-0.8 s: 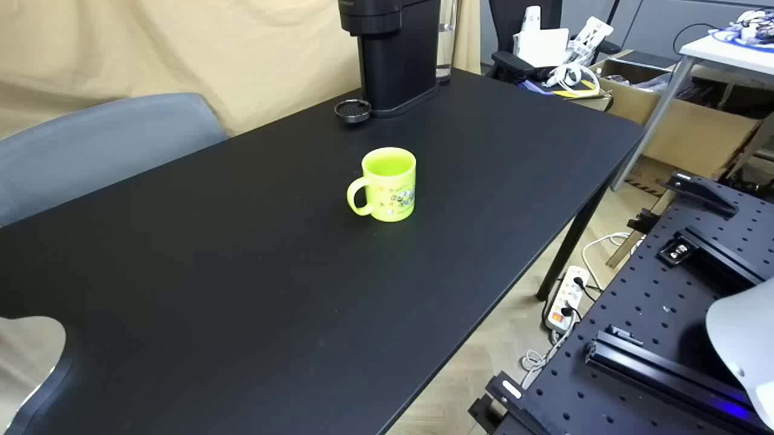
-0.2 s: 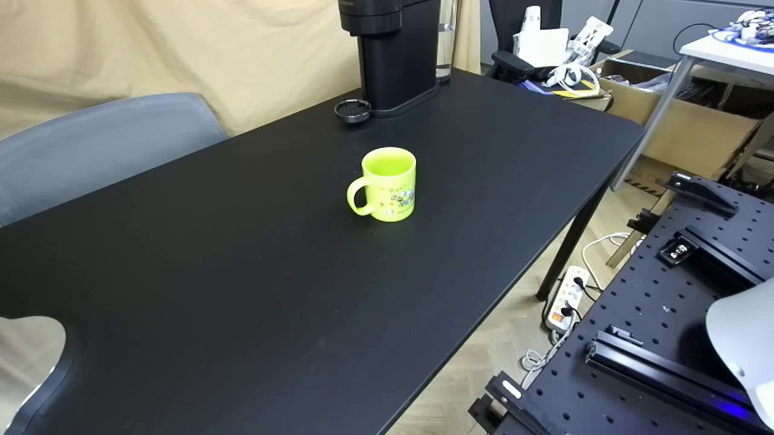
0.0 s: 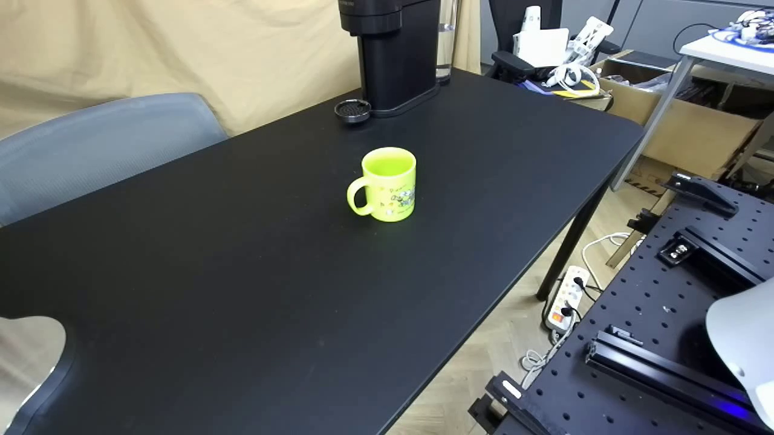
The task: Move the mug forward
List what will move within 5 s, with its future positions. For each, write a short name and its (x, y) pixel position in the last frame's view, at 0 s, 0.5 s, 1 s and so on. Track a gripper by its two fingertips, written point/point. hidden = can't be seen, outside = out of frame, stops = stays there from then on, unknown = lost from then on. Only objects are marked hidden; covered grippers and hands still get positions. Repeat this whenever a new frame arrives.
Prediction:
lime green mug: (385, 185) (385, 185) (385, 185) (385, 185) (385, 185) (385, 185) (385, 185) (384, 185) (381, 185) (374, 159) (367, 134)
black two-finger gripper: outside outside (441, 58)/(495, 45) (435, 62)/(489, 46) (407, 106)/(459, 88) (393, 147)/(442, 128) (397, 168)/(437, 150) (404, 170)/(423, 163) (403, 168)/(410, 165) (395, 143)/(402, 139) (388, 117)/(395, 114)

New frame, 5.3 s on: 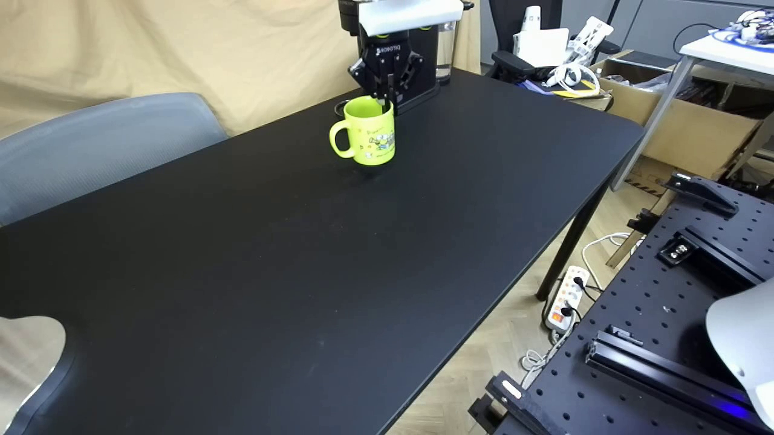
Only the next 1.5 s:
lime green mug: (365, 130) (354, 144) stops
black two-finger gripper: (386, 114)/(393, 111) (373, 127)/(380, 124) (364, 130)/(378, 126) (356, 130)/(383, 123)

